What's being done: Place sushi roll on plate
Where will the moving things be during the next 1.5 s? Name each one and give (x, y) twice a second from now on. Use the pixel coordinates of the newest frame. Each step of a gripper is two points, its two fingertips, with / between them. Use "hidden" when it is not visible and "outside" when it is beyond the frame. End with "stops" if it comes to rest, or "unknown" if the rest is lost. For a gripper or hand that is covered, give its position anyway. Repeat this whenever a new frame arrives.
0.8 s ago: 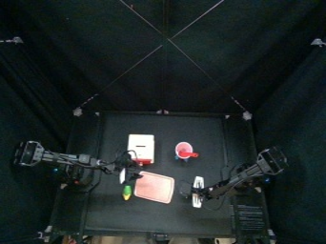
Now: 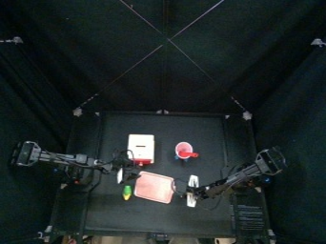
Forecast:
dark sushi roll: (182, 196) (168, 191) (159, 190) (158, 192)
robot's right gripper: (179, 196)/(180, 186) (162, 190)/(164, 181) (154, 192)/(156, 183) (153, 193)/(156, 182)

